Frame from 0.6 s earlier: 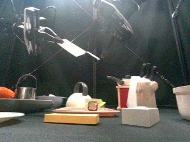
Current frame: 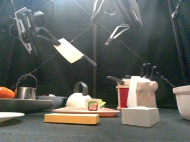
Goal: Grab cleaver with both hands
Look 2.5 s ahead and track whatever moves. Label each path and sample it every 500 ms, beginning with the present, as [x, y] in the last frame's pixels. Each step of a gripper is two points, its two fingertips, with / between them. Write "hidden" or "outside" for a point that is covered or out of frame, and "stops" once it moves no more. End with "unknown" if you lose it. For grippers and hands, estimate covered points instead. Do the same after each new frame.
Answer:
toy cleaver with black handle: [73, 52] [71, 54] [74, 46] [76, 38] [76, 37] [76, 36]
left gripper: [60, 44]/[59, 45] [59, 45]/[58, 46] [61, 38]/[60, 39] [62, 32]/[61, 33] [62, 33]/[61, 33] [61, 33]/[60, 34]
right gripper: [92, 23]/[107, 44] [100, 28]/[113, 44] [99, 42]/[106, 54] [96, 46]/[99, 54] [94, 41]/[96, 43] [96, 38]/[97, 40]

